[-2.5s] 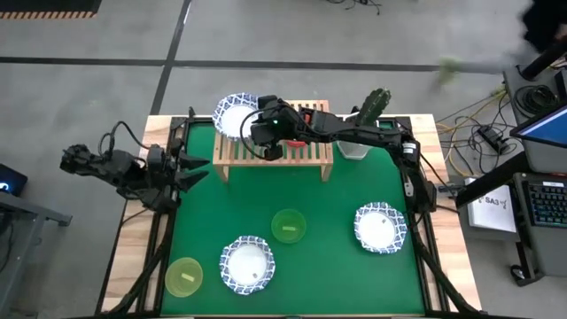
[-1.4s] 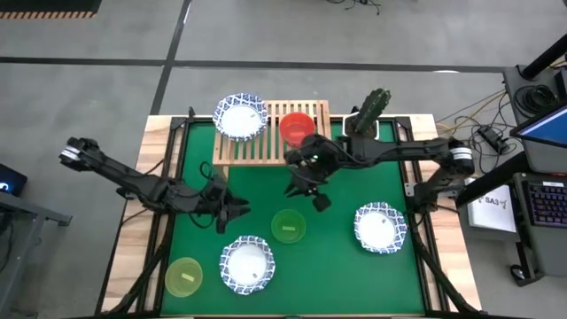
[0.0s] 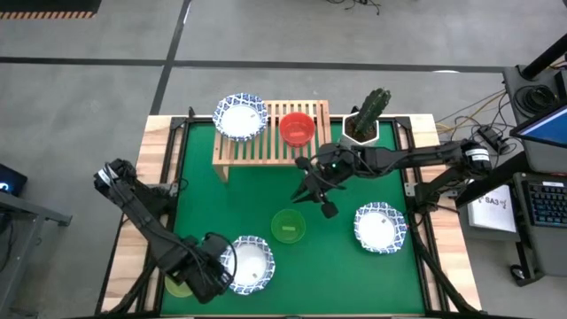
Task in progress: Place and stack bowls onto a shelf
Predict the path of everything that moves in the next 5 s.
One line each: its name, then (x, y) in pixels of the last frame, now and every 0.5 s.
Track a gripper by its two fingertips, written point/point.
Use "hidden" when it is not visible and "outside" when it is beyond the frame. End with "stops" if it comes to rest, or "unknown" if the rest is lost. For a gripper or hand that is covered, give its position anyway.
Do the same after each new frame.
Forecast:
green plastic bowl: (289, 226) (289, 226) (289, 226) (289, 226) (289, 226) (289, 226) (289, 226) (287, 226) (279, 217) (288, 159) (298, 118)
robot's left gripper: (215, 265)/(220, 270) (225, 255)/(229, 261) (231, 247)/(234, 255) (238, 223)/(240, 232) (233, 206)/(235, 211) (233, 219)/(233, 225) (229, 229)/(228, 235) (224, 206)/(225, 212) stops
robot's right gripper: (292, 202)/(291, 200) (296, 203)/(296, 200) (302, 214)/(301, 211) (298, 230)/(296, 222) (295, 237)/(293, 230) (291, 239)/(290, 233) (292, 246)/(291, 241) (288, 244)/(288, 242) (286, 235)/(286, 235) (285, 167)/(285, 167) (297, 131)/(297, 131)

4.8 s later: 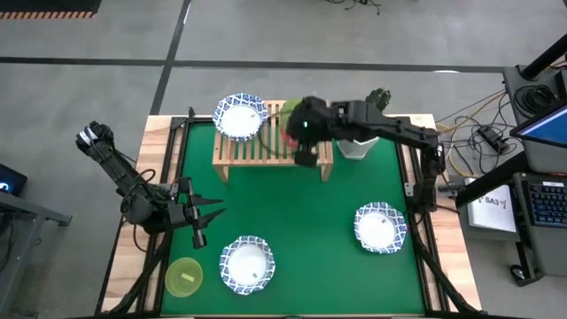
robot's left gripper: (224, 202)/(226, 208) (224, 202)/(225, 208) (224, 202)/(225, 208) (224, 202)/(225, 207) (224, 202)/(226, 208) (224, 202)/(226, 208) (224, 202)/(226, 208) (224, 202)/(226, 208) (231, 210)/(232, 215) (256, 235)/(257, 239) (240, 245)/(241, 250)
robot's right gripper: (295, 135)/(295, 135) (298, 132)/(298, 132) (295, 136)/(296, 130) (291, 135)/(293, 127) (286, 131)/(288, 124) (285, 129)/(286, 128) (284, 132)/(284, 132) (274, 149)/(274, 149) (289, 212)/(289, 212) (310, 200)/(310, 200) (315, 198)/(315, 198)

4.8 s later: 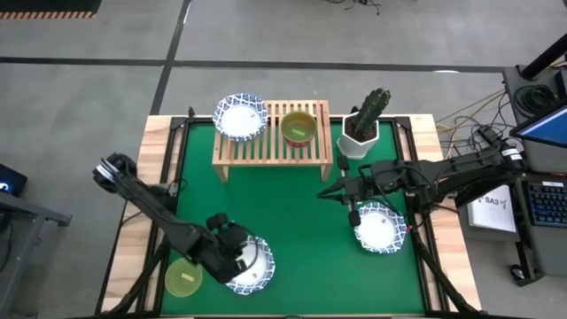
blue patterned white bowl: (247, 264) (247, 264) (247, 264) (244, 264) (238, 264) (242, 186) (239, 124) (233, 103) (234, 106) stops
robot's left gripper: (245, 240)/(247, 245) (231, 247)/(231, 252) (237, 236)/(238, 245) (238, 239)/(239, 247) (238, 243)/(238, 243) (246, 205)/(246, 205) (217, 101)/(217, 101) (216, 94)/(216, 94) (215, 93)/(218, 95) (209, 83)/(215, 88) (210, 95)/(210, 95)

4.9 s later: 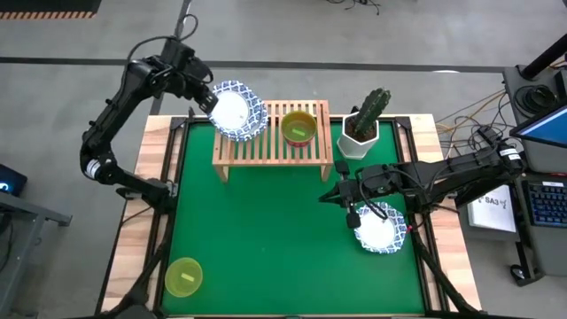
robot's left gripper: (211, 92)/(211, 93) (210, 98)/(210, 98) (210, 101)/(210, 101) (212, 103)/(212, 103) (219, 108)/(219, 108) (247, 160)/(247, 160) (237, 224)/(237, 224) (236, 226)/(236, 226) (236, 225)/(236, 225) (238, 221)/(238, 221) (238, 221)/(238, 221)
robot's right gripper: (318, 200)/(318, 200) (318, 200)/(318, 200) (318, 200)/(318, 200) (318, 200)/(318, 200) (318, 200)/(318, 200) (313, 202)/(313, 202) (312, 199)/(312, 199) (332, 206)/(332, 206) (351, 236)/(355, 231) (350, 240)/(357, 233) (355, 236)/(360, 232)

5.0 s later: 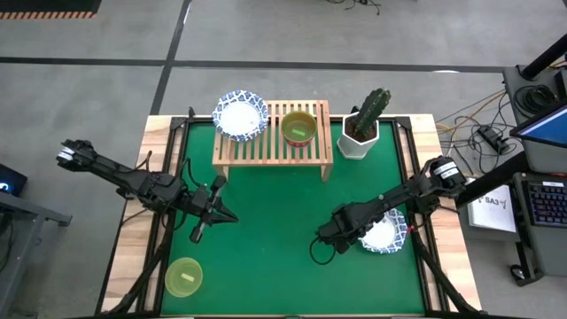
blue patterned white bowl: (382, 229) (375, 232) (297, 225) (256, 156) (247, 113) (242, 113) stops
robot's left gripper: (238, 221)/(238, 221) (238, 220)/(238, 220) (235, 218)/(235, 218) (226, 216)/(226, 216) (217, 222)/(217, 222) (217, 222)/(217, 222) (219, 223)/(219, 223) (220, 224)/(220, 224) (240, 219)/(240, 219) (237, 244)/(237, 244) (213, 269)/(214, 270)
robot's right gripper: (355, 236)/(360, 232) (352, 243)/(352, 243) (298, 262)/(298, 262) (275, 177)/(275, 177) (263, 121)/(263, 121) (254, 124)/(254, 120) (259, 153)/(260, 148) (268, 211)/(267, 207) (293, 208)/(293, 204) (306, 193)/(306, 188) (306, 195)/(306, 190)

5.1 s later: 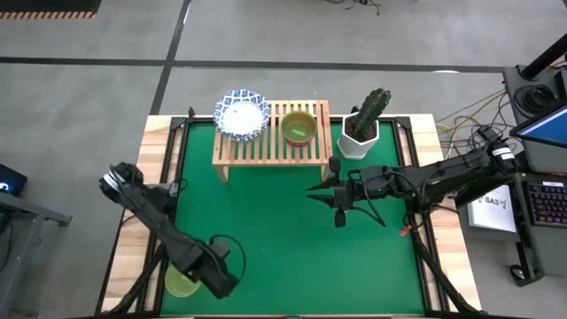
yellow plastic bowl: (183, 276) (183, 276) (184, 276) (193, 276) (218, 264) (257, 234) (285, 164) (299, 121) (296, 115) (297, 121) (299, 128)
robot's left gripper: (211, 276)/(215, 278) (194, 279)/(203, 285) (201, 276)/(207, 280) (206, 283)/(206, 283) (223, 287)/(223, 287) (255, 256)/(255, 256) (281, 183)/(281, 183) (297, 139)/(297, 139) (295, 131)/(295, 131) (295, 128)/(295, 133) (284, 131)/(285, 142)
robot's right gripper: (306, 195)/(306, 190) (306, 195)/(306, 190) (306, 195)/(306, 190) (306, 195)/(306, 191) (306, 195)/(306, 191) (311, 195)/(311, 190) (332, 201)/(330, 196) stops

